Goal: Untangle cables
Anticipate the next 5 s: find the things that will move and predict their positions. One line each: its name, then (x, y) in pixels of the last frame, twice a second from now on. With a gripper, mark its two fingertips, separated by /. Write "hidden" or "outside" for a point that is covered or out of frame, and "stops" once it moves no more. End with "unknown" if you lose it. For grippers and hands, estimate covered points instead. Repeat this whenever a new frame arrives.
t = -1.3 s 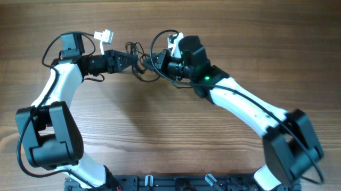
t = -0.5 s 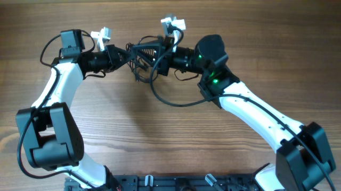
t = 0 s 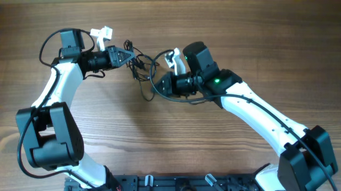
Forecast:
tangled black cables: (141, 67) (148, 69) (155, 71) (160, 73) (158, 72) (156, 73) (156, 73) (158, 73) (163, 74) (162, 75) (159, 75)
robot's left gripper: (133, 55)/(133, 55) (143, 59)/(143, 59) (156, 63)/(156, 63) (156, 62)/(156, 63) (152, 59)/(152, 59) (151, 59)/(151, 59) (151, 58)/(151, 58) (151, 56)/(151, 55) (138, 64)/(150, 50) (123, 62)/(134, 55) (154, 59)/(160, 63)
robot's right gripper: (151, 92)/(155, 92) (167, 78)/(179, 74) (164, 64)/(172, 59) (166, 68)/(167, 66) (159, 60)/(159, 60) (189, 72)/(191, 72) (166, 78)/(183, 74) (150, 81)/(163, 70) (158, 69)/(159, 69) (165, 58)/(165, 58) (165, 66)/(165, 66)

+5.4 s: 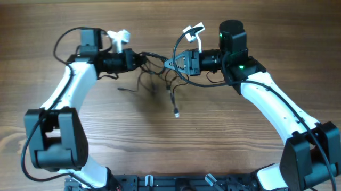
tangled black cables: (156, 76) (151, 75) (152, 74) (155, 74) (158, 74) (148, 73) (143, 71) (143, 71) (147, 70) (153, 72) (152, 74)
robot's left gripper: (145, 60)/(145, 60) (127, 57)/(127, 57) (138, 57)/(138, 57) (148, 55)/(148, 55) (139, 58)/(139, 58) (136, 59)/(136, 59) (130, 61)/(130, 61) (126, 63)/(134, 58) (134, 72)/(145, 65) (145, 71)/(145, 71) (129, 73)/(133, 71)
robot's right gripper: (166, 64)/(166, 64) (183, 65)/(183, 65) (170, 36)/(171, 36) (167, 31)/(167, 31) (168, 43)/(171, 42) (171, 64)/(179, 63) (155, 73)/(164, 73) (159, 69)/(168, 66) (160, 71)/(168, 70) (174, 78)/(182, 79) (188, 72)/(205, 72)

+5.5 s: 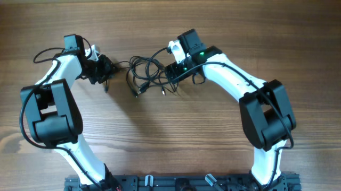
tangled black cables: (148, 75) (152, 71) (156, 70) (156, 70) (156, 66) (161, 59) (158, 67) (161, 75) (163, 80) (166, 83) (172, 92)
robot's left gripper: (113, 75)/(119, 70) (115, 75)/(121, 70) (121, 73)/(127, 69) (137, 71)/(144, 66) (141, 68)/(149, 66) (140, 65)/(148, 62) (137, 64)/(145, 62) (127, 72)/(136, 68) (124, 59)/(133, 53) (145, 63)/(155, 59) (144, 63)/(155, 59)
robot's right gripper: (167, 75)/(183, 67) (190, 61)/(213, 57) (195, 53)/(219, 46) (181, 67)/(198, 54) (186, 58)/(186, 58) (178, 45)/(179, 45) (173, 66)/(173, 66) (189, 81)/(190, 81) (193, 80)/(193, 79) (189, 90)/(206, 84) (184, 103)/(203, 96)

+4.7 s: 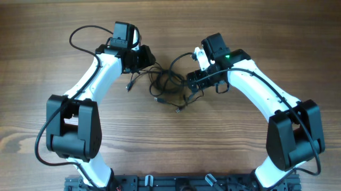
tangled black cables: (167, 84) (176, 97) (175, 98) (174, 100) (172, 100) (165, 93) (157, 87) (155, 85) stops
robot's left gripper: (144, 63)/(155, 59) (144, 63)/(155, 59) (151, 69)/(162, 64) (172, 81)/(176, 79) (163, 58)/(163, 58) (154, 50)/(154, 50) (152, 58)/(152, 58) (146, 58)/(146, 58) stops
robot's right gripper: (189, 86)/(211, 78) (173, 86)/(190, 80) (192, 66)/(214, 71) (212, 68)/(234, 76) (204, 72)/(223, 75) (191, 54)/(195, 52) (164, 71)/(168, 66) (157, 73)/(166, 68) (146, 79)/(155, 69) (147, 66)/(154, 61) (152, 60)/(153, 60)

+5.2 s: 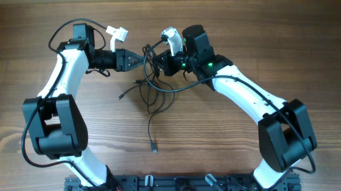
tangled black cables: (152, 85) (151, 85) (152, 84) (154, 81) (156, 73) (161, 67) (167, 65) (177, 65) (199, 72) stops
robot's left gripper: (144, 59)/(146, 60) (151, 62)/(156, 64) (158, 63)/(158, 64) (154, 63)/(154, 63) (144, 60)/(144, 60) (138, 58)/(138, 58) (137, 58)/(137, 58) (126, 60)/(127, 60) (118, 64)/(129, 60) (181, 71)/(191, 84) (179, 73)/(182, 75)
robot's right gripper: (153, 60)/(153, 60) (152, 55)/(152, 55) (156, 54)/(156, 54) (166, 60)/(166, 60) (185, 62)/(185, 62) (207, 64)/(207, 64) (213, 55)/(213, 55) (218, 51)/(218, 51) (223, 53)/(223, 53) stops

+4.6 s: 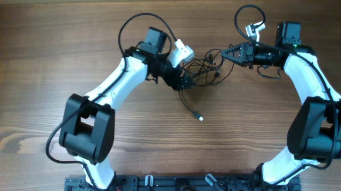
tangled black cables: (200, 72) (198, 73) (197, 73) (193, 74) (183, 75) (174, 76) (177, 62) (182, 79) (171, 86) (159, 92) (149, 98)
robot's left gripper: (182, 70)/(193, 83) (177, 71)/(181, 73) (158, 64)/(173, 67) (160, 66)/(172, 67) (132, 62)/(132, 61) (99, 72)/(117, 59) (94, 73)/(113, 59) (94, 72)/(113, 58) (110, 64)/(128, 54) (106, 66)/(124, 55) (97, 70)/(116, 56)
robot's right gripper: (222, 53)/(222, 53) (222, 53)/(222, 53) (222, 55)/(222, 55) (220, 56)/(220, 56) (222, 61)/(222, 61) (223, 61)/(223, 61) (210, 10)/(210, 10) (201, 44)/(201, 44) (188, 77)/(197, 82) (132, 86)/(148, 90) (142, 70)/(165, 67)

